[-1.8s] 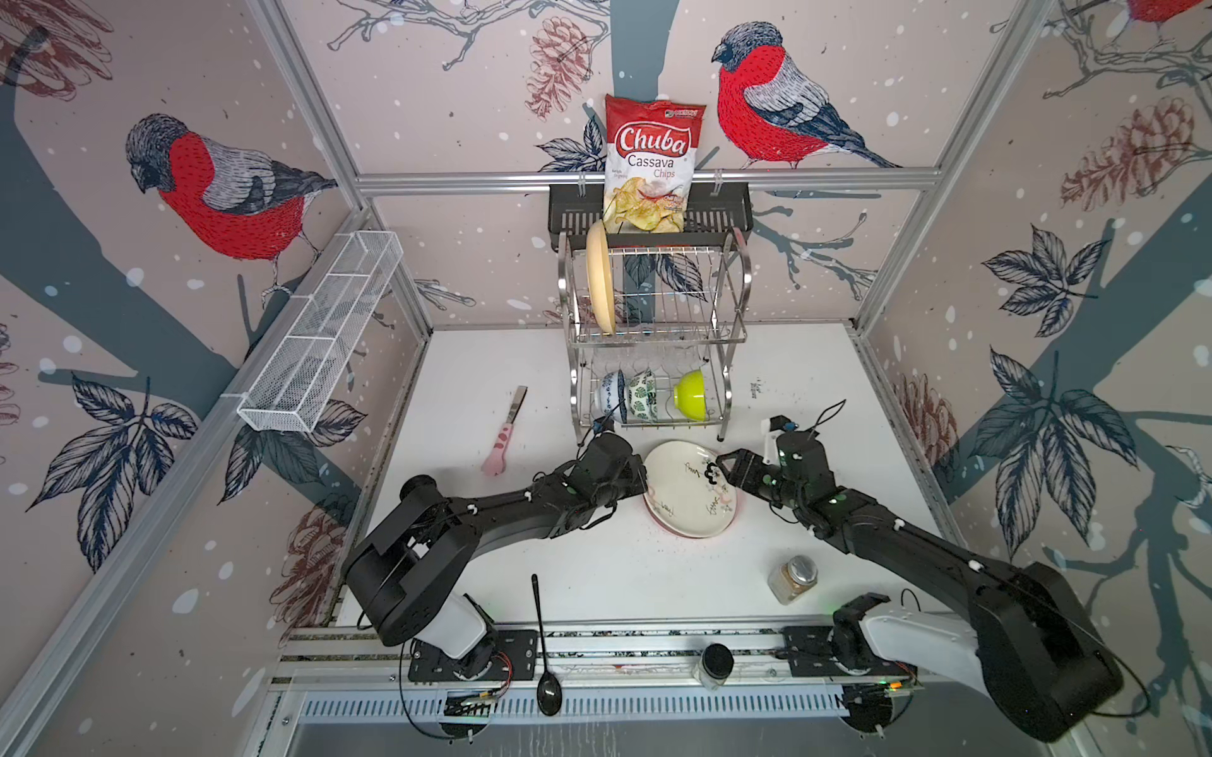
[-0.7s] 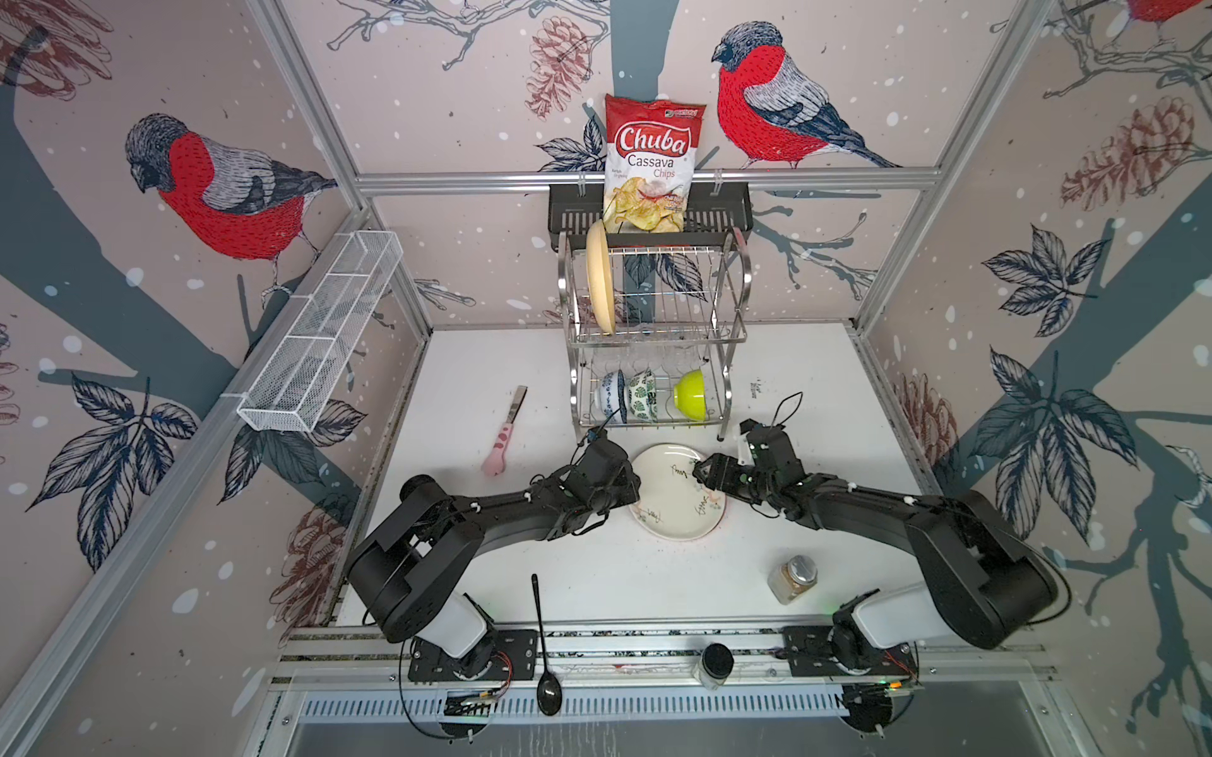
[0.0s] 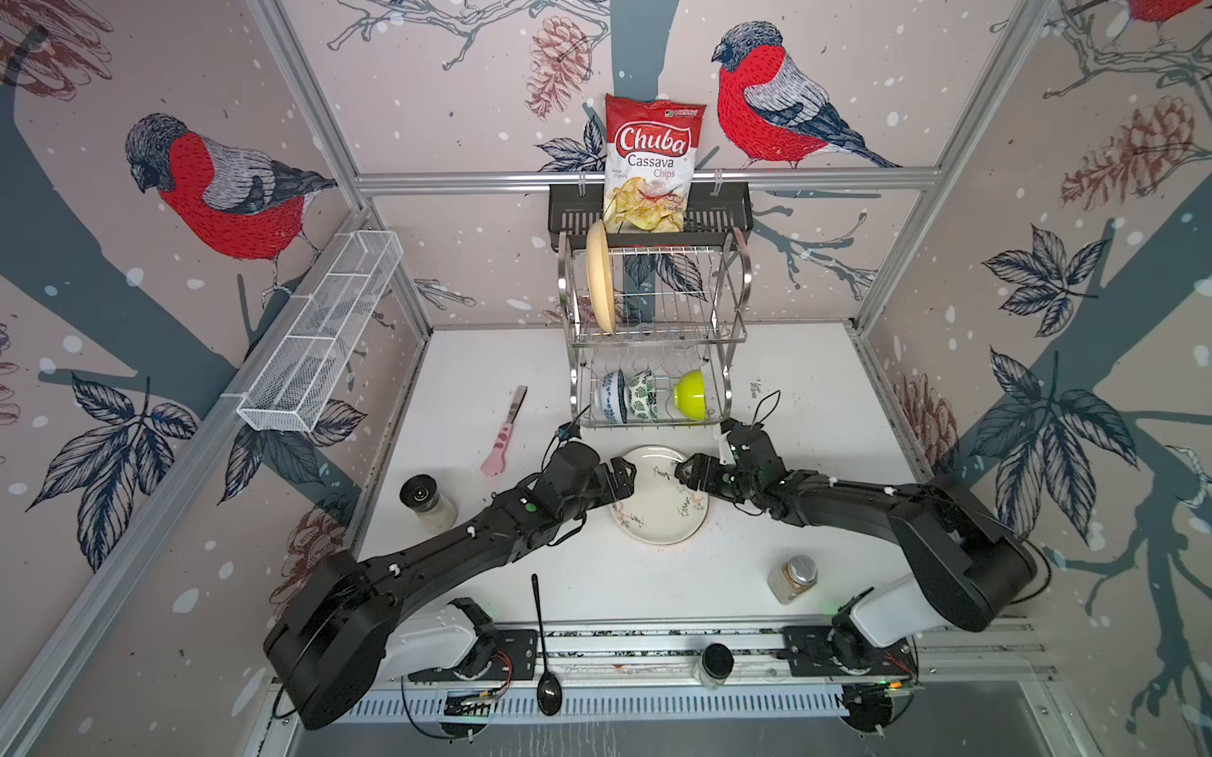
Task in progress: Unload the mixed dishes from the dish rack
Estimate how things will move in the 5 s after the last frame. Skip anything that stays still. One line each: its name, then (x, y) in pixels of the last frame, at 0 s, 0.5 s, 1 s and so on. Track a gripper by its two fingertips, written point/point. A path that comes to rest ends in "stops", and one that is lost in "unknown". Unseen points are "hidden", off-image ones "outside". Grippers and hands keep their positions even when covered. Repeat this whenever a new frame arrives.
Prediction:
yellow plate: (600, 276) (600, 276) (600, 276) (600, 276) (600, 276) (600, 276) (602, 276) (605, 273) (609, 267) (613, 262) (615, 310)
robot's left gripper: (595, 481)/(634, 469) (559, 478)/(599, 461) (545, 475)/(583, 456) (535, 468)/(573, 449) (534, 475)/(571, 456) (527, 463)/(563, 440) stops
robot's right gripper: (676, 472)/(702, 480) (665, 474)/(691, 481) (673, 451)/(700, 458) (720, 374)/(752, 380) (665, 317)/(701, 316) (600, 268)/(638, 260) (583, 271)/(620, 262) (583, 274)/(612, 266) (586, 273)/(602, 268) (597, 265)/(605, 263) (598, 277)/(607, 275)

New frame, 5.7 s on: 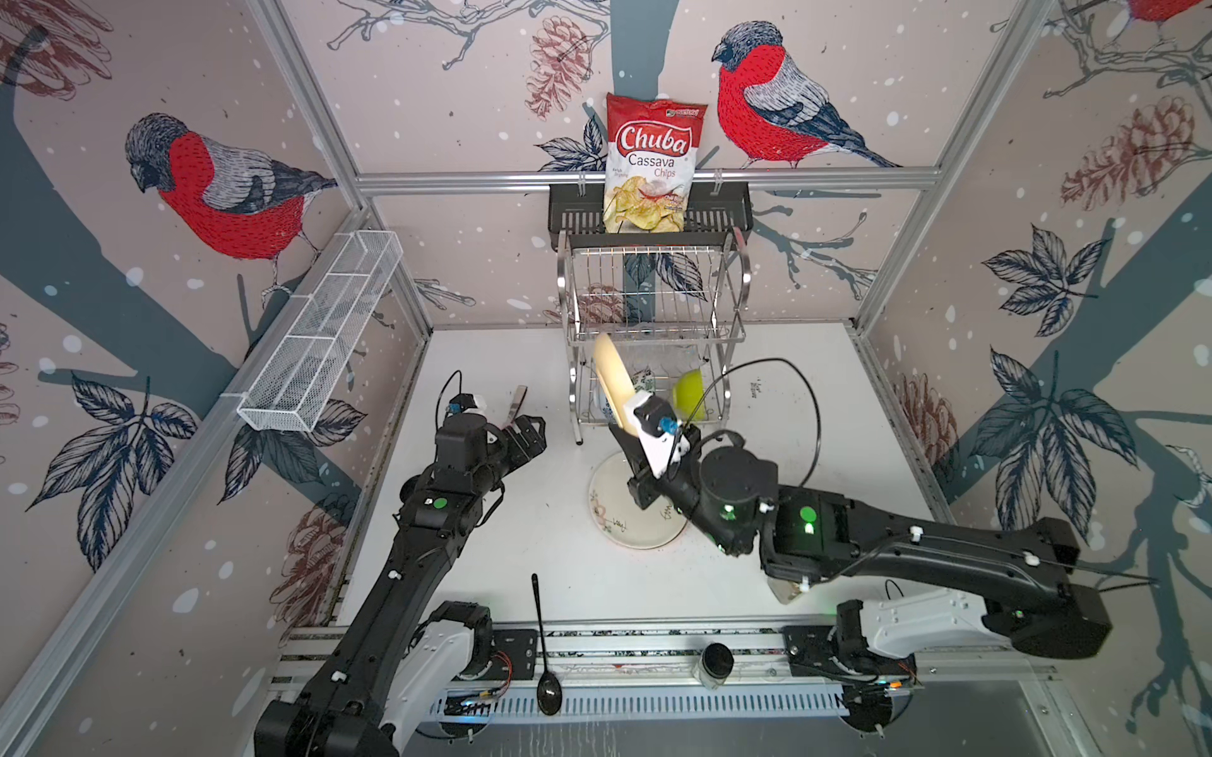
yellow plate: (617, 386) (615, 460) (606, 466) (593, 467) (597, 463) (608, 452) (610, 469) (614, 479) (620, 483) (626, 494) (634, 493)
robot's left gripper: (506, 444)/(543, 421) (499, 436)/(541, 419) (516, 450)/(556, 436) (531, 423)/(570, 420) (558, 445)/(569, 442) (570, 437)/(574, 436) (579, 457)/(583, 455) (580, 459)/(584, 458) (579, 459)/(583, 458) (583, 469)/(587, 468) (597, 474)/(604, 473)
robot's right gripper: (611, 424)/(621, 416) (597, 487)/(603, 480) (587, 495)/(591, 488) (574, 499)/(578, 491) (576, 496)/(580, 489) (573, 495)/(598, 463) (572, 519)/(599, 476) (652, 434)/(679, 421) (655, 450)/(676, 449) (655, 466)/(659, 466) (673, 475)/(676, 475)

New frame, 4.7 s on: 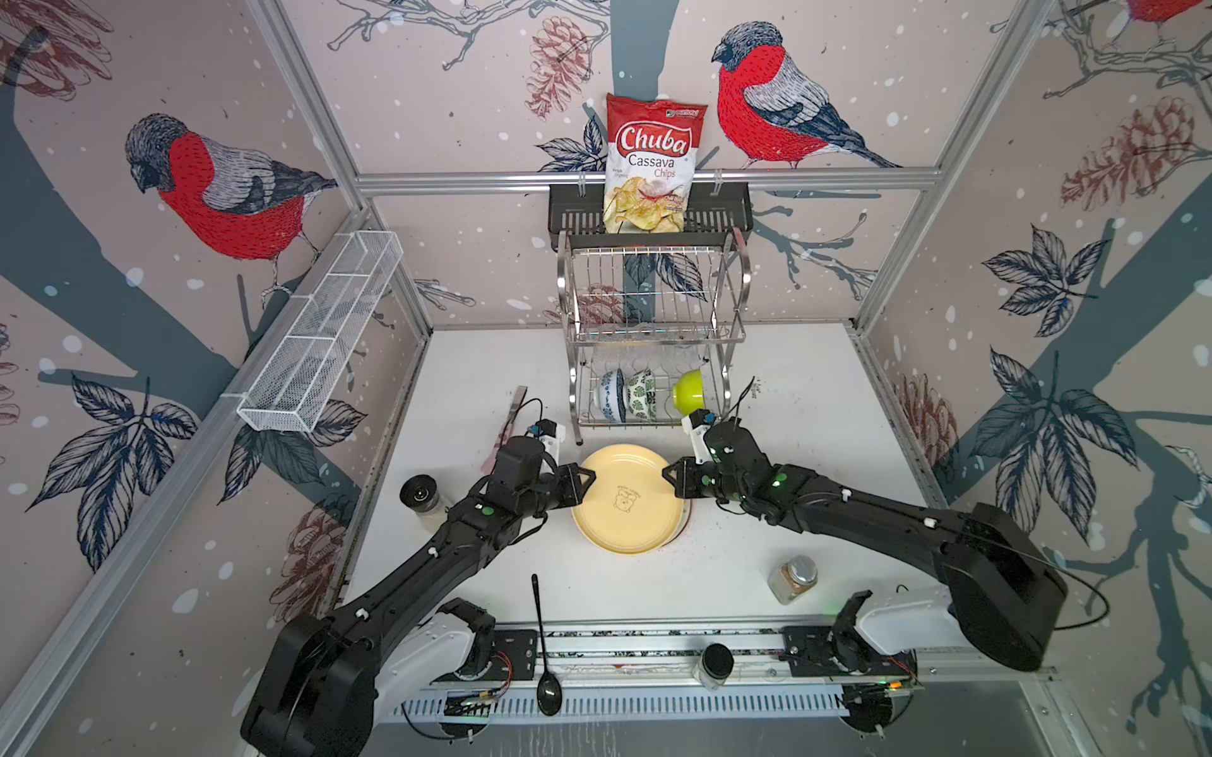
robot's left gripper: (592, 477)/(596, 476) (594, 474)/(606, 473) (585, 477)/(603, 475) (576, 472)/(602, 468) (567, 467)/(595, 462) (557, 434)/(588, 424) (562, 414)/(584, 405) (568, 397)/(581, 391) stops
robot's right gripper: (663, 472)/(666, 472) (676, 472)/(679, 472) (678, 469)/(681, 469) (678, 476)/(682, 476) (675, 474)/(689, 473) (687, 446)/(709, 446) (703, 409)/(718, 408) (692, 393)/(702, 392) (693, 388)/(705, 387) (686, 391)/(697, 390) (677, 392)/(685, 392)

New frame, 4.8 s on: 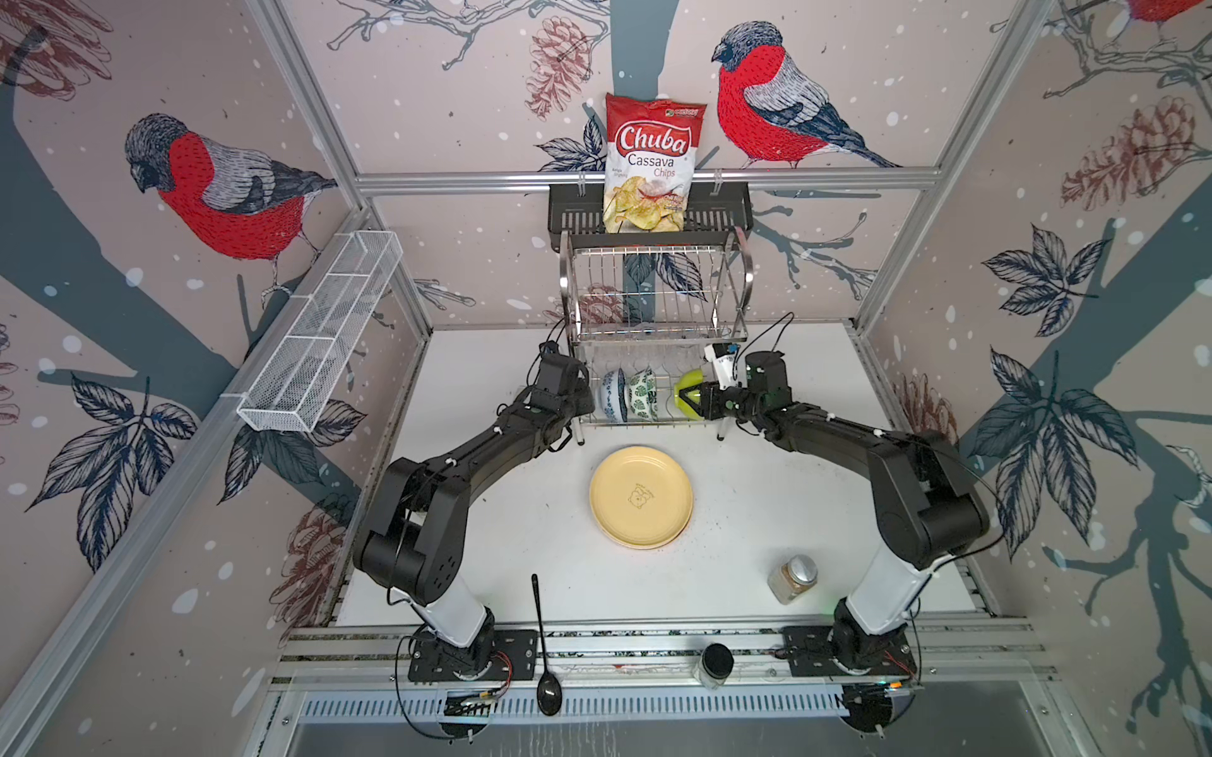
lime green bowl: (691, 394) (678, 390) (671, 391) (672, 394) (672, 395) (675, 394) (684, 395) (698, 398) (711, 401) (723, 456) (725, 481)
robot's left gripper: (573, 392)/(581, 390) (577, 392)/(584, 390) (578, 392)/(586, 390) (579, 392)/(586, 390) (579, 392)/(586, 390) (579, 392)/(587, 390) (584, 393)/(592, 391) (583, 393)/(591, 391) (581, 393)/(588, 392) (567, 399)/(581, 394) (554, 416)/(582, 404)
robot's right gripper: (680, 394)/(690, 392) (677, 387)/(681, 387) (680, 387)/(681, 387) (683, 392)/(690, 391) (681, 389)/(703, 389) (687, 393)/(691, 393) (694, 395)/(697, 395) (706, 392)/(710, 393) (725, 400)/(728, 401) (740, 457)/(744, 458) (745, 484)/(749, 484)

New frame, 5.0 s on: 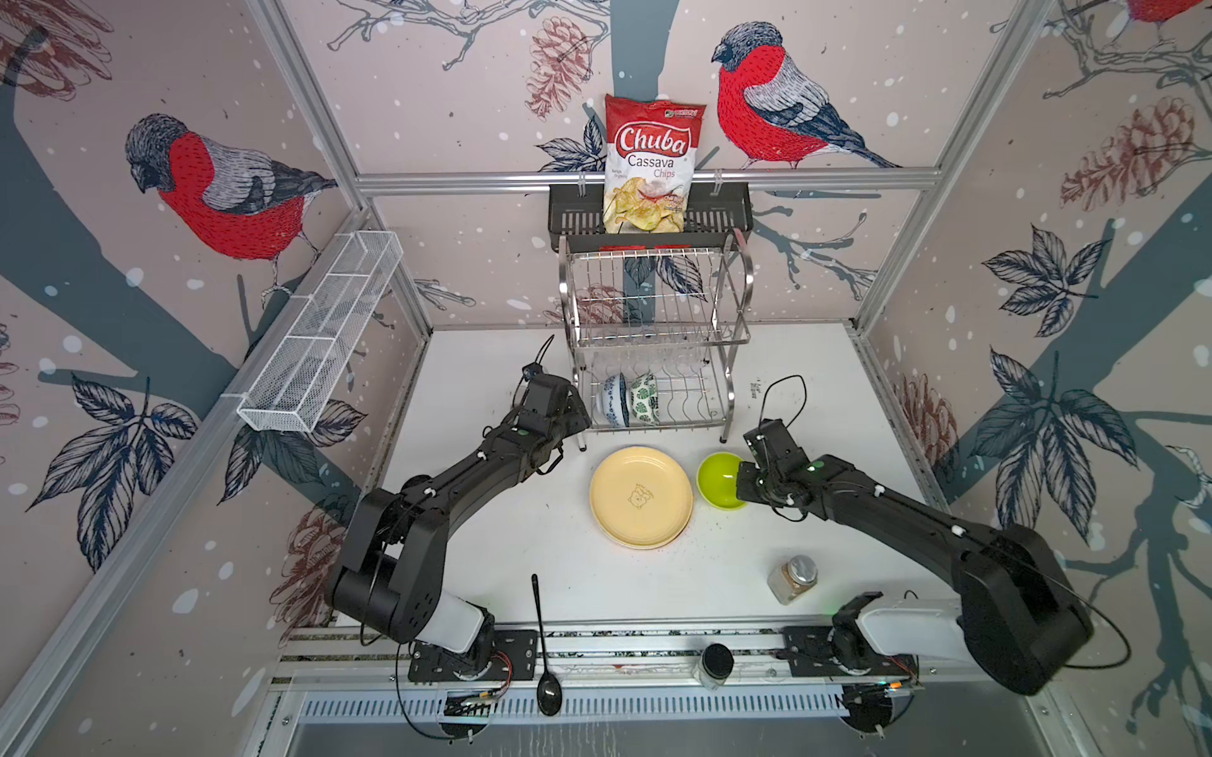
robot's right gripper: (745, 484)/(749, 484) (748, 491)/(752, 491) (746, 487)/(760, 491) (741, 458)/(758, 462) (709, 450)/(727, 450) (673, 407)/(684, 405) (650, 397)/(659, 395) (639, 393)/(648, 391) (636, 392)/(638, 392) (641, 393)/(643, 393) (647, 389)/(648, 390)

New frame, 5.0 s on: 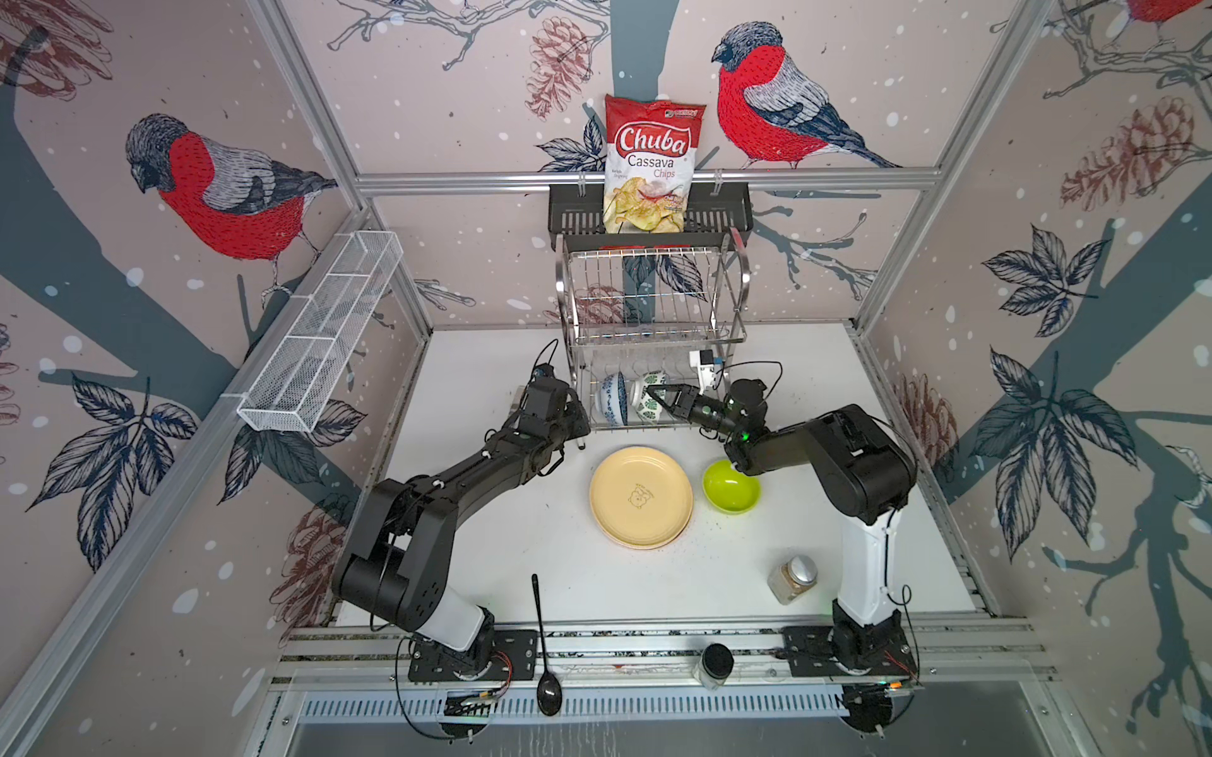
green leaf-patterned bowl: (650, 396) (648, 390) (653, 411) (649, 451) (648, 476) (634, 486) (629, 484) (643, 481) (651, 469) (643, 475) (637, 472)
robot's left gripper: (571, 414)/(581, 411) (570, 416)/(581, 412) (561, 417)/(580, 411) (545, 432)/(577, 422) (563, 442)/(602, 433) (592, 473)/(626, 469) (604, 482)/(625, 483) (628, 484)/(632, 484) (629, 476)/(632, 476) (623, 472)/(626, 472) (615, 469)/(619, 470)
robot's right gripper: (647, 389)/(648, 390) (648, 382)/(648, 382) (653, 403)/(653, 404) (640, 453)/(642, 453) (626, 503)/(629, 501) (607, 525)/(608, 522) (608, 521)/(610, 517) (629, 519)/(631, 514) (615, 513)/(634, 485) (665, 456)/(691, 440) (662, 445)/(688, 441)

